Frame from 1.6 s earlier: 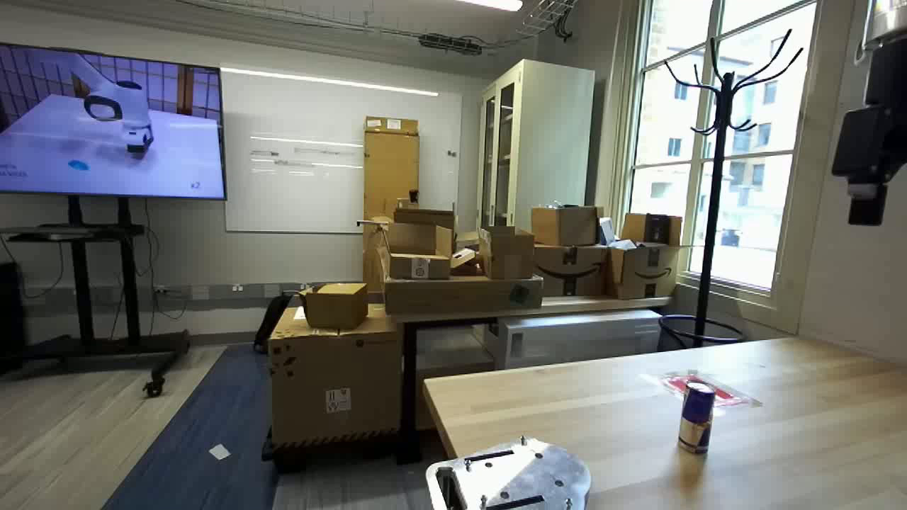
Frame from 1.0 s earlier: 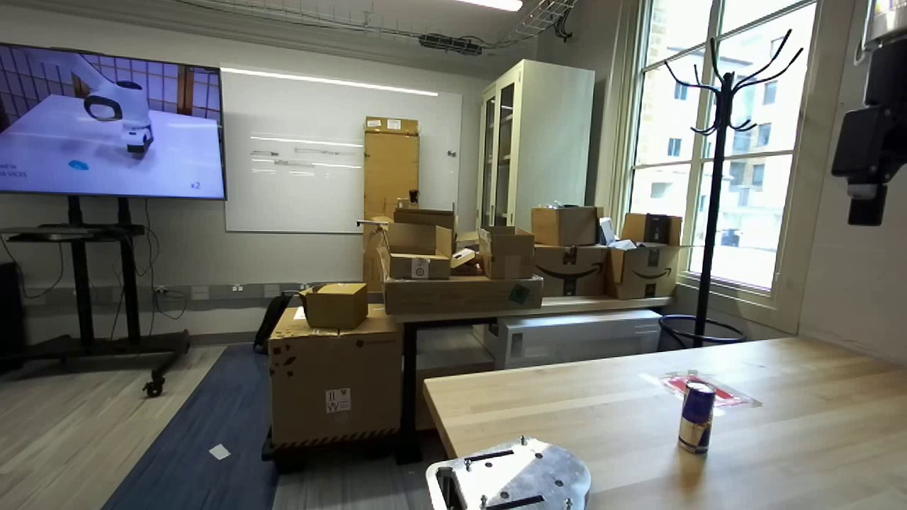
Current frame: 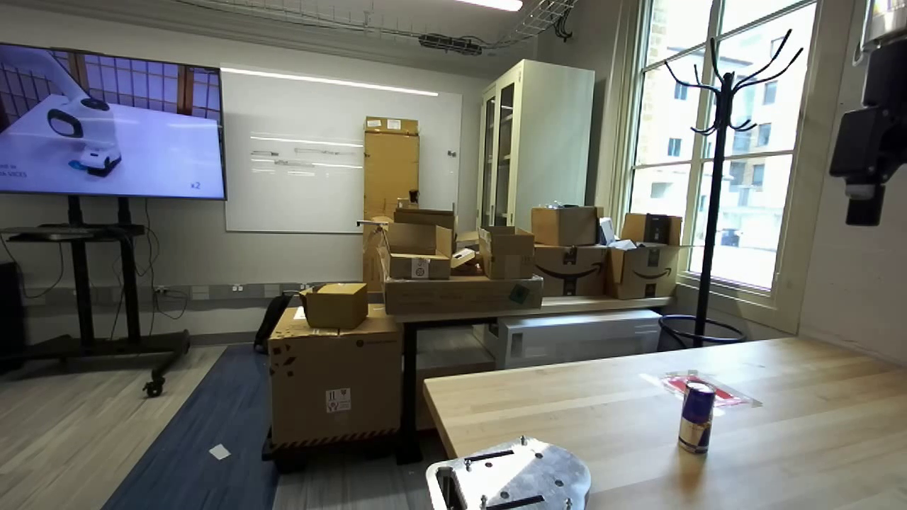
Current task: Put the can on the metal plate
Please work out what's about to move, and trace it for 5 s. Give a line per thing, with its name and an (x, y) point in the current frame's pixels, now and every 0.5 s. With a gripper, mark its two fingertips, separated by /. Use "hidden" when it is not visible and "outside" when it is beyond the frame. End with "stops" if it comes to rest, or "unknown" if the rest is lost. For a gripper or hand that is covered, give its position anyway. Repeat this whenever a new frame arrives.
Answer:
gripper: outside/(864, 224) (867, 215)/(809, 213) (815, 235)/(757, 231) (782, 269)/(728, 266) (763, 311)/(712, 306) (757, 339)/(707, 333) (752, 359)/(703, 353) (737, 378)/(689, 373) (732, 381)/(685, 377) (724, 384)/(679, 380) (718, 391)/(672, 388)

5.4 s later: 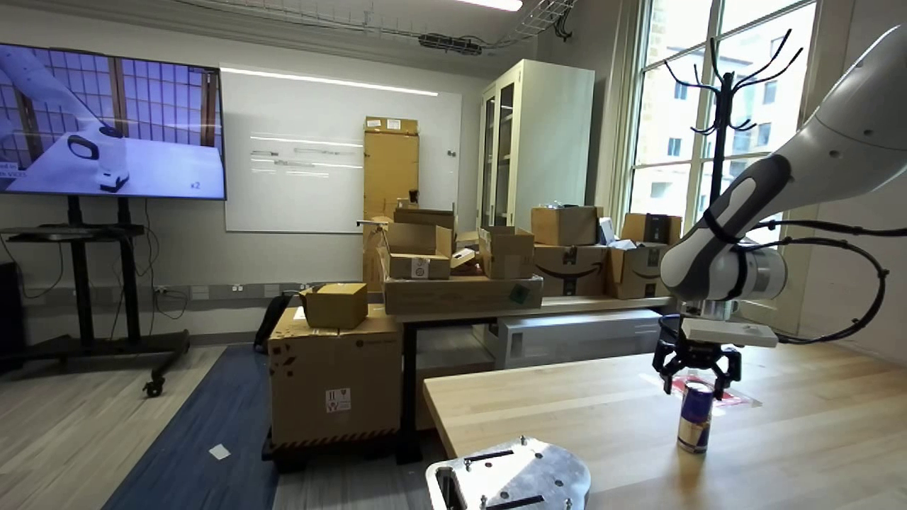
blue and silver drink can: (696, 418) (696, 418) (692, 406) (686, 393) (638, 381) (591, 369) (560, 380) (540, 409) (525, 427) (518, 437) (516, 438)
gripper: (715, 398)/(670, 394) (716, 407)/(676, 403) (710, 410)/(683, 407) (706, 384)/(678, 382) (662, 347)/(635, 346) (609, 353)/(582, 355) (577, 364)/(551, 368) (555, 394)/(531, 400) (541, 411)/(517, 417) (535, 421)/(510, 428) (537, 416)/(502, 425)

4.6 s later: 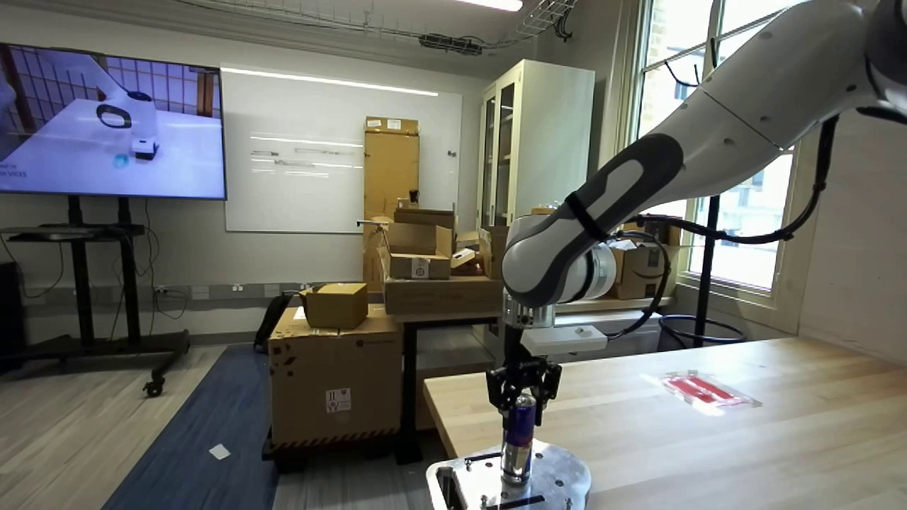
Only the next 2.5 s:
gripper: (533, 422)/(509, 429) (539, 414)/(501, 424) (538, 379)/(499, 387) (593, 310)/(553, 313) (686, 266)/(642, 264) (720, 302)/(672, 301)

